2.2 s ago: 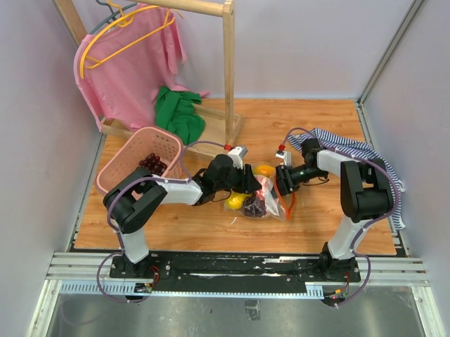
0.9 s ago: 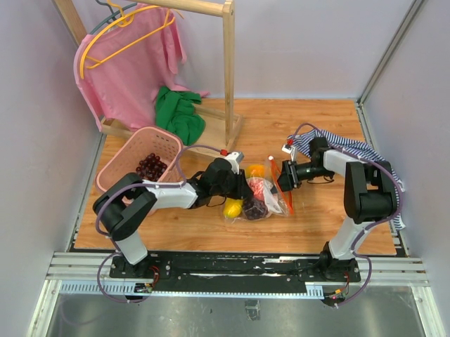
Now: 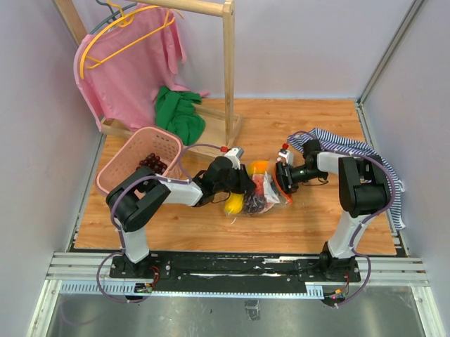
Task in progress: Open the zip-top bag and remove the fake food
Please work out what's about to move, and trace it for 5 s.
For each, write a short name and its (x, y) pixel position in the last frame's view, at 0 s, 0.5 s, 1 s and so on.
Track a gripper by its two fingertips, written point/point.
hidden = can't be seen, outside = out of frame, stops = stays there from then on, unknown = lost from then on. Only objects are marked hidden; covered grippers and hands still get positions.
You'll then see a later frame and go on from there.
clear zip-top bag with orange zipper: (256, 189) (258, 196) (259, 198) (259, 197) (257, 196) stops
fake watermelon slice: (262, 186) (263, 191) (265, 193) (263, 191) (262, 190) (262, 190) (265, 191) (268, 193) (269, 195) (272, 197) (274, 199)
fake yellow fruit: (234, 202) (239, 214) (240, 216) (239, 213) (237, 212) (234, 211) stops
fake dark purple grapes: (254, 202) (260, 210) (261, 212) (260, 210) (258, 209) stops
robot's left gripper: (255, 186)/(257, 187) (252, 197)/(253, 197) (256, 198)/(256, 198) (254, 196)/(255, 196) (243, 192)/(248, 192) (242, 190)/(246, 190) (251, 191)/(256, 192) (254, 188)/(255, 188) (256, 189)/(257, 189) (258, 190)/(258, 190) (260, 192)/(261, 192)
robot's right gripper: (265, 194)/(272, 195) (264, 190)/(273, 192) (261, 195)/(266, 195) (265, 190)/(270, 188) (271, 183)/(271, 182) (272, 183)/(278, 180) (270, 187)/(275, 184) (269, 188)/(276, 187) (270, 196)/(279, 199) (269, 198)/(282, 205) (266, 191)/(276, 200)

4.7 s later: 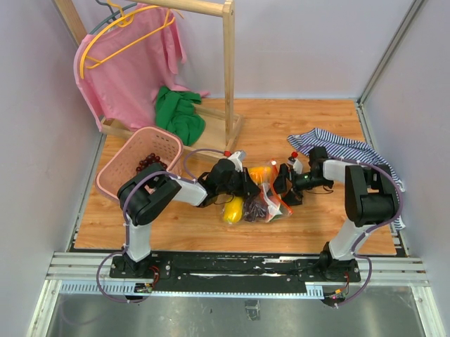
fake watermelon slice: (273, 197) (276, 199) (279, 197) (285, 192) (300, 177) (303, 157) (294, 148) (284, 139) (279, 138) (276, 141) (274, 143)
robot's left gripper: (260, 191)/(260, 191) (260, 193)/(261, 193) (250, 195)/(257, 196) (240, 189)/(248, 190) (226, 187)/(237, 191) (227, 185)/(232, 190) (255, 163)/(257, 167) (273, 158)/(276, 161) (285, 163)/(286, 165) (290, 164)/(290, 165) (290, 166)/(290, 166)
robot's right gripper: (266, 195)/(278, 205) (270, 189)/(278, 196) (274, 189)/(282, 194) (284, 180)/(292, 185) (298, 166)/(306, 169) (304, 149)/(310, 150) (308, 126)/(308, 129) (291, 126)/(289, 130) (285, 129)/(283, 133) (281, 133)/(280, 136) (280, 136)/(279, 138)

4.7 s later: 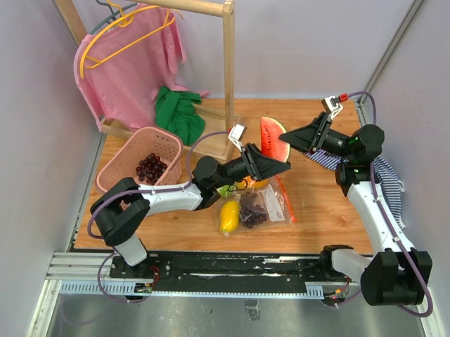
fake watermelon slice: (275, 142) (273, 145) (265, 147) (239, 142) (213, 138) (186, 135) (160, 139) (146, 171) (143, 183) stops
robot's left gripper: (290, 165)/(290, 166) (290, 167)/(290, 168) (283, 170)/(283, 174) (258, 172)/(262, 177) (222, 160)/(234, 165) (171, 151)/(188, 153) (149, 155)/(166, 157) (134, 158)/(154, 160) (128, 159)/(156, 160) (165, 153)/(188, 154) (211, 170)/(224, 172)
robot's right gripper: (280, 135)/(278, 137) (279, 137)/(279, 139) (278, 140)/(279, 140) (279, 152)/(279, 145) (279, 178)/(279, 164) (280, 185)/(286, 168) (286, 185)/(292, 170) (286, 186)/(292, 171) (285, 187)/(292, 171) (285, 189)/(293, 173) (290, 178)/(304, 170)

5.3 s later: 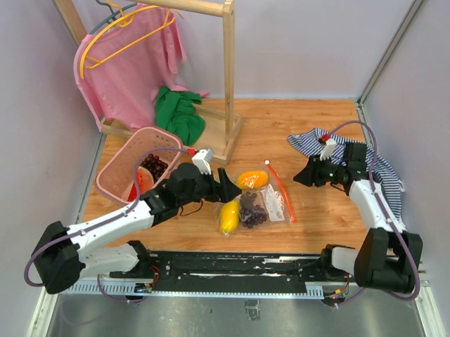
clear zip-top bag with orange zipper: (254, 199) (254, 199) (247, 198) (244, 197) (244, 197) (243, 197) (247, 195) (251, 194) (254, 194) (256, 192) (257, 192)
fake yellow fruit: (229, 216) (229, 216) (221, 209) (217, 205) (218, 204) (218, 203) (224, 205) (233, 210) (239, 213) (243, 215) (243, 215)
fake dark purple grapes: (252, 211) (252, 211) (244, 208) (240, 206) (241, 205) (242, 204) (247, 204) (256, 204) (261, 204) (264, 202) (264, 201)
fake round green fruit: (224, 187) (224, 187) (225, 180) (225, 177) (224, 177) (224, 178) (225, 180) (227, 185) (229, 189) (226, 192) (226, 192)
robot's left gripper: (225, 187)/(241, 190) (216, 203)/(236, 204) (215, 192)/(228, 193) (216, 188)/(231, 191) (235, 167)/(245, 169) (239, 168)/(250, 170) (241, 165)/(250, 166) (240, 170)/(248, 171) (241, 175)/(249, 176) (236, 169)/(247, 171) (232, 169)/(244, 171)
robot's right gripper: (294, 178)/(299, 177) (276, 193)/(277, 193) (266, 195)/(269, 193) (273, 188)/(278, 185) (268, 186)/(272, 185) (261, 189)/(268, 189) (257, 180)/(263, 183) (254, 175)/(261, 178) (254, 176)/(261, 179) (261, 173)/(263, 174) (263, 173)/(266, 174)

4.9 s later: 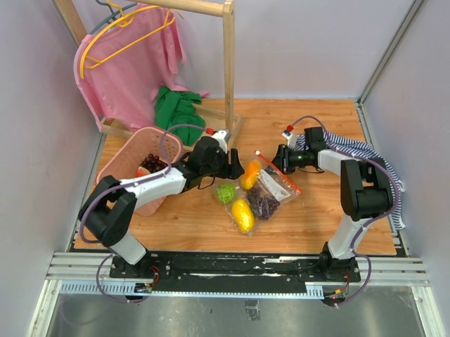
clear zip-top bag with orange zipper: (257, 192) (257, 192) (257, 193) (260, 194) (261, 192) (262, 191) (264, 190) stops
fake orange mango: (251, 174) (253, 174) (256, 174) (262, 171) (271, 171) (281, 173) (295, 172) (307, 165) (309, 161) (301, 163) (297, 165)
fake round green fruit: (226, 192) (227, 192) (230, 192) (233, 192) (233, 190) (234, 187) stops
robot's left gripper: (230, 168)/(244, 171) (237, 167)/(245, 168) (243, 175)/(249, 176) (249, 177)/(256, 178) (237, 163)/(246, 165) (215, 166)/(227, 170) (211, 177)/(222, 181) (214, 178)/(222, 182) (233, 172)/(242, 175) (259, 165)/(274, 167) (274, 157)/(290, 159)
robot's right gripper: (264, 172)/(267, 172) (257, 177)/(261, 179) (254, 173)/(261, 177) (256, 173)/(264, 176) (262, 172)/(271, 173) (273, 174)/(281, 173) (287, 177)/(295, 174) (303, 166)/(309, 162) (302, 166)/(307, 156) (294, 173)/(297, 159) (291, 176)/(294, 162)

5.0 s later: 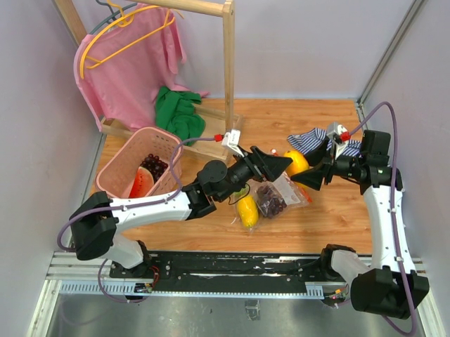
fake orange mango: (297, 165) (295, 166) (294, 166) (282, 169) (270, 173) (242, 165) (197, 148) (168, 144) (156, 146) (153, 151) (167, 164)
robot's left gripper: (275, 156)/(291, 158) (288, 161)/(303, 162) (295, 164)/(307, 165) (292, 164)/(304, 165) (273, 164)/(286, 166) (240, 157)/(256, 161) (184, 138)/(202, 140) (161, 138)/(180, 139) (150, 138)/(169, 138) (144, 145)/(162, 142) (133, 150)/(156, 142)
robot's right gripper: (291, 176)/(294, 162) (290, 178)/(292, 163) (289, 178)/(292, 163) (287, 185)/(291, 163) (287, 190)/(290, 166) (287, 195)/(290, 170) stops

